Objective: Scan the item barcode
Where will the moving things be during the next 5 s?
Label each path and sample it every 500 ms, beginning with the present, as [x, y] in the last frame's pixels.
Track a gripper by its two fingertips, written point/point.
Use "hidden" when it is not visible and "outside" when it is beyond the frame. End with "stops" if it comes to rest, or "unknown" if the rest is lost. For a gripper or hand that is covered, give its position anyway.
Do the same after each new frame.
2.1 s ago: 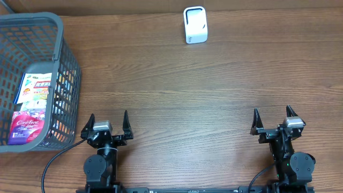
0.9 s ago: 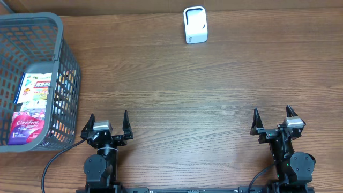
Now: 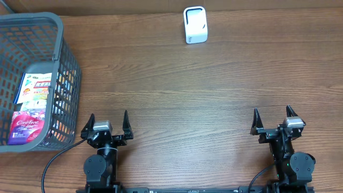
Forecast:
robot's left gripper: [95, 115]/[124, 112] [95, 115]/[124, 112] [114, 110]/[137, 112] [122, 106]/[145, 120] [97, 86]/[131, 91] [58, 59]/[95, 52] outside outside outside/[17, 82] [4, 112]/[24, 89] [14, 121]/[33, 98]

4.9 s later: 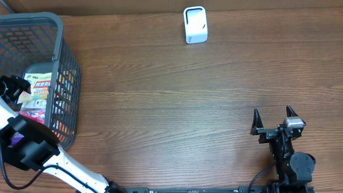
pink and purple Carefree pack: [26, 128] [26, 128] [27, 127] [27, 127] [27, 127] [23, 119] [13, 79] [44, 47] [131, 69] [202, 88] [207, 91]
robot's left gripper: [9, 119]/[29, 95] [26, 128]/[44, 106] [28, 125]/[42, 108] [32, 124]/[38, 117] [33, 129]/[42, 121] [31, 122]/[31, 122] [2, 74]/[2, 74] [53, 10]/[53, 10] [179, 41]/[179, 41] [206, 84]/[212, 84] [187, 72]/[205, 72]

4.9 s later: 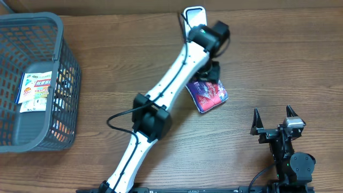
white tube with gold cap: [43, 105] [43, 105] [43, 105] [43, 105] [43, 105] [43, 105] [43, 105] hidden hidden [32, 81] [32, 39]
pale yellow wipes pack with blue edge: [42, 86] [42, 86] [42, 86] [42, 86] [42, 86] [42, 86] [43, 86] [44, 85] [45, 81] [45, 76] [44, 86]
robot's left gripper: [193, 80]/[211, 82] [114, 34]/[137, 26] outside/[18, 42] [13, 89]/[32, 63] [31, 102]/[48, 80] [28, 109]/[45, 87] [37, 115]/[53, 94] [48, 114]/[58, 102] [52, 110]/[52, 109] [33, 79]/[33, 79] [28, 44]/[28, 44]

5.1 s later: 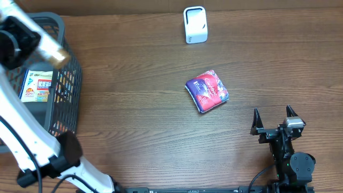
white tube with gold cap: [33, 32] [154, 32] [175, 81] [180, 97] stops
robot's left gripper: [40, 38]/[41, 38] [155, 46]/[156, 46] [182, 92]/[183, 92] [179, 95]/[184, 95] [172, 72]/[181, 70] [94, 44]/[121, 33] outside [7, 96]/[19, 71] [21, 98]/[32, 75] [34, 88]/[47, 67] [38, 96]/[52, 76]

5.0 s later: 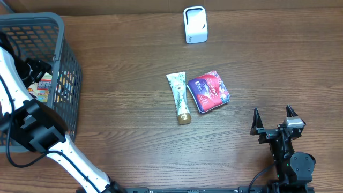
pale yellow wipes pack with blue edge: [44, 86] [46, 86] [48, 88] [44, 85] [24, 58] [46, 47] [136, 58] [155, 73] [156, 89] [157, 105] [157, 105]
robot's left gripper: [38, 96]/[52, 76] [49, 99]/[63, 80] [58, 96]/[64, 89] [54, 93]/[54, 93] [20, 61]/[20, 61] [38, 35]/[38, 35] [145, 68]/[146, 68] [162, 100]/[163, 100] [157, 108]/[164, 108] [130, 65]/[145, 63] [25, 75]/[56, 49]

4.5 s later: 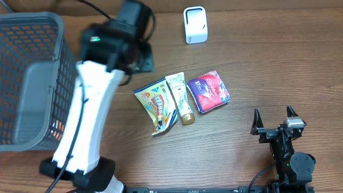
small orange packet: [59, 129] [59, 129] [59, 129] [59, 129] [59, 129] [58, 127] [55, 125] [53, 122] [27, 89] [78, 88] [151, 95]
robot's left gripper: [130, 65]/[145, 63] [25, 75]/[56, 49] outside/[16, 79] [26, 111]/[39, 93] [43, 126]/[59, 109] [50, 132]/[67, 114] [63, 133]/[72, 122] [61, 125]/[61, 125] [20, 79]/[20, 79] [63, 59]/[64, 58] [162, 85]/[163, 85]

